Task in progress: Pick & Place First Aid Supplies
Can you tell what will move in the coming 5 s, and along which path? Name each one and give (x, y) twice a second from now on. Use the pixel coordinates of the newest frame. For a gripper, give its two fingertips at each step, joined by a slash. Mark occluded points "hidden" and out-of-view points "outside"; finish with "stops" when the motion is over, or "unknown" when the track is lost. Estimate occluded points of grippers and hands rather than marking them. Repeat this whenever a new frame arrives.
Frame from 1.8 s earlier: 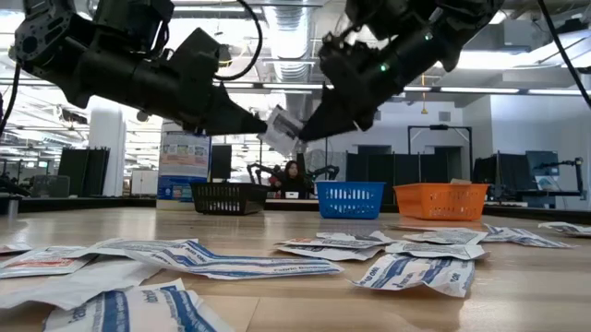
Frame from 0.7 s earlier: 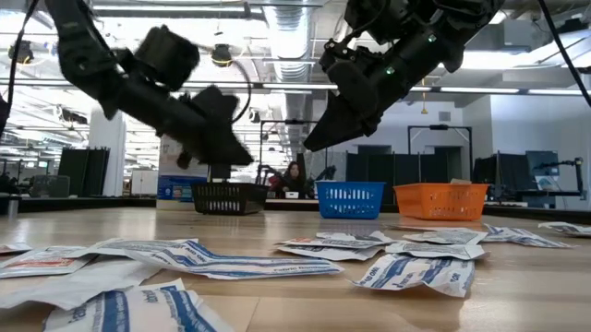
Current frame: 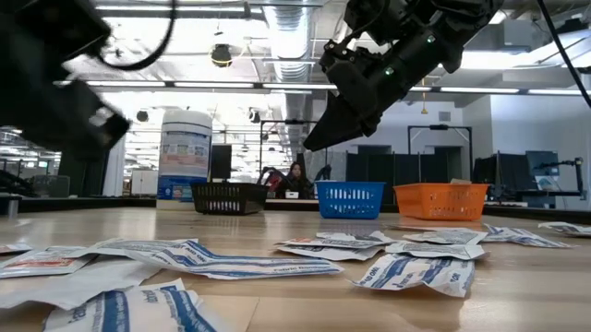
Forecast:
white sachet with red print: (9, 249) (9, 251) (9, 252) (71, 244) (159, 233) (180, 230) (187, 230) (204, 228) (213, 226) (217, 226) (224, 224)
small white wipe packet: (143, 246) (143, 246) (143, 246) (155, 245) (170, 244) stops
white sachet with orange label: (44, 261) (45, 260) (47, 259) (57, 257) (70, 255) stops
left gripper: (96, 159)/(109, 148) (56, 200)/(80, 189) (16, 241)/(50, 230) (65, 246)/(89, 237) (157, 230)/(163, 223) (182, 226)/(191, 218) (194, 231)/(210, 219) (212, 229)/(221, 220) (218, 215)/(224, 209) (222, 208)/(227, 202) (231, 224)/(236, 219)
right gripper: (311, 151)/(304, 144) (311, 152)/(304, 144) (311, 152)/(304, 145) (311, 152)/(304, 145) (309, 157)/(302, 150) (300, 175)/(294, 168) (301, 170)/(295, 163) (301, 169)/(295, 162) (298, 167)/(292, 159) (295, 164)/(289, 156) (283, 183)/(277, 176)

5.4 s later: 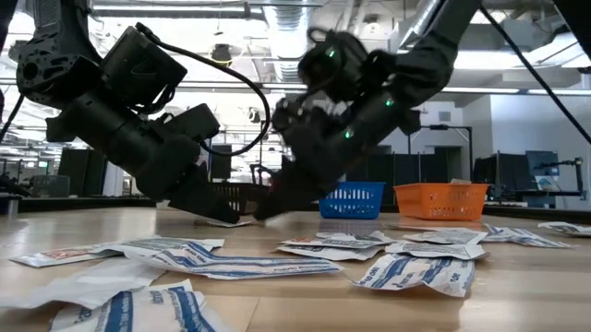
white sachet with red print: (228, 223) (227, 222) (225, 220) (224, 220) (224, 222) (224, 222) (224, 222) (224, 222) (224, 222) (233, 214) (247, 203)
left gripper: (234, 223)/(239, 217) (244, 212)/(248, 206) (254, 200)/(258, 194) (243, 197)/(247, 191) (219, 199)/(224, 192) (210, 208)/(216, 202) (210, 221)/(215, 215) (214, 222)/(219, 216) (218, 223)/(222, 217) (225, 215)/(230, 208) (241, 202)/(245, 194)
right gripper: (259, 220)/(254, 215) (257, 222)/(252, 216) (256, 223)/(251, 217) (255, 223)/(250, 218) (255, 223)/(250, 218) (255, 223)/(250, 218) (255, 223)/(251, 217) (254, 223)/(252, 213) (254, 224)/(253, 210) (254, 224)/(258, 202) (254, 224)/(262, 195)

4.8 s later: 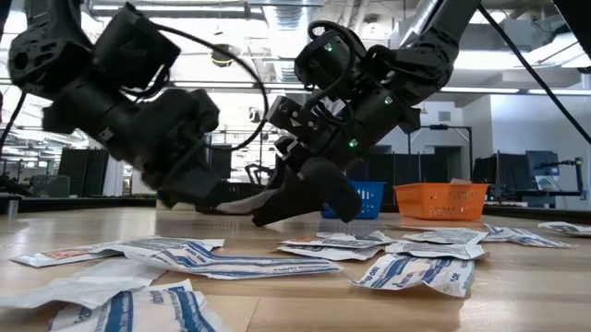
white sachet with red print: (247, 202) (247, 205) (249, 202) (266, 190) (369, 127) (431, 156) (461, 189) stops
left gripper: (235, 202)/(240, 195) (249, 203)/(253, 194) (257, 204)/(261, 194) (259, 208)/(263, 195) (259, 209)/(267, 190) stops
right gripper: (255, 224)/(266, 192) (252, 223)/(255, 200) (251, 221)/(252, 208) (271, 208)/(273, 199) (377, 143)/(377, 135) (428, 153)/(430, 150) (456, 170)/(459, 169) (482, 155)/(485, 152) (530, 192)/(537, 187) (553, 229)/(578, 220) (547, 232)/(567, 226)

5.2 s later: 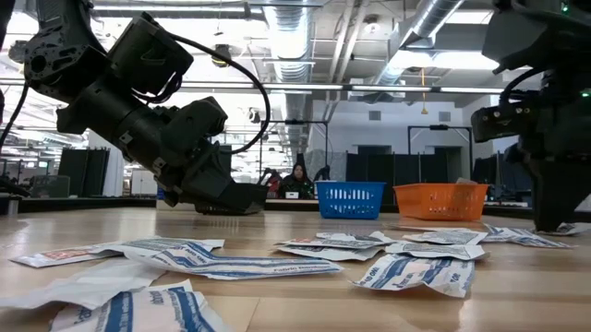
small white wipe packet: (561, 230) (446, 136) (359, 59) (341, 62) (349, 48) (330, 37) (329, 35) (329, 42) (333, 65) (334, 78) (333, 82)
left gripper: (259, 209)/(267, 190) (276, 176)/(280, 164) (312, 117)/(311, 109) (330, 94)/(325, 84) (329, 90)/(319, 76) (319, 37)/(314, 63) (323, 47)/(319, 60) (328, 61)/(324, 64) (332, 82)/(329, 78) (333, 93)/(331, 89) (332, 96)/(330, 92)
right gripper: (544, 231)/(554, 229) (434, 134)/(436, 130) (358, 58)/(354, 51) (339, 50)/(335, 45) (345, 37)/(341, 31) (330, 25)/(326, 19) (329, 23)/(325, 18) (336, 39)/(326, 24) (355, 79)/(328, 39) (327, 66)/(323, 53) (324, 65)/(325, 60)

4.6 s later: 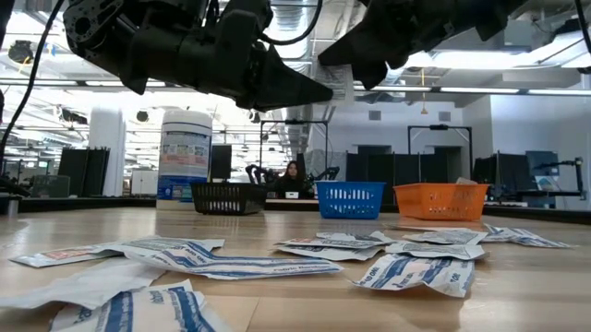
small white wipe packet: (333, 80) (333, 82) (333, 84) (333, 84) (334, 78) (335, 76) (335, 77) (335, 77) (324, 88) (275, 136) (235, 143)
left gripper: (332, 95)/(331, 91) (332, 96)/(330, 92) (332, 96)/(330, 93) (332, 95)/(330, 91) (334, 89)/(332, 84) (334, 87)/(332, 83) (334, 88)/(332, 83) (334, 88)/(332, 83) (323, 99)/(322, 93) (268, 145)/(270, 136) (228, 160)/(231, 154)
right gripper: (319, 61)/(321, 56) (325, 66)/(326, 61) (330, 71)/(331, 65) (333, 71)/(335, 65) (324, 62)/(326, 56) (319, 63)/(320, 57) (319, 63)/(320, 57) (319, 61)/(319, 56) (322, 70)/(322, 64) (337, 109)/(332, 102) (339, 112)/(333, 105)

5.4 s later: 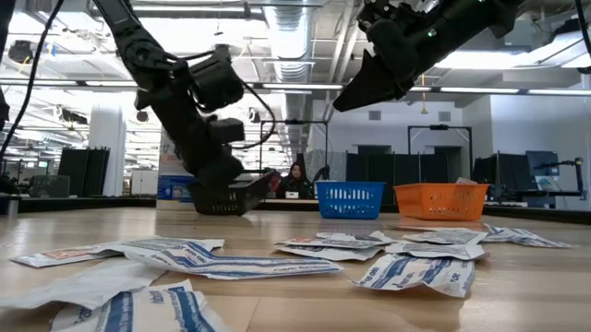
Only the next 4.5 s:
small white wipe packet: (170, 244) (170, 244) (170, 244) (170, 244) (197, 239) (219, 227) (242, 216) (264, 203) (265, 179) hidden
white sachet with orange label: (70, 255) (70, 255) (70, 255) (70, 255) (122, 244) (141, 242) (159, 239) (175, 237) stops
black plastic basket: (231, 196) (253, 198) stops
left gripper: (221, 196)/(226, 192) (253, 136)/(248, 132) (256, 133)/(261, 125) (167, 225)/(194, 223) (202, 237)/(219, 228) (223, 219)/(234, 212) (243, 201)/(250, 196) (263, 184)/(266, 179) (262, 163)/(265, 159) (261, 157)/(250, 152)

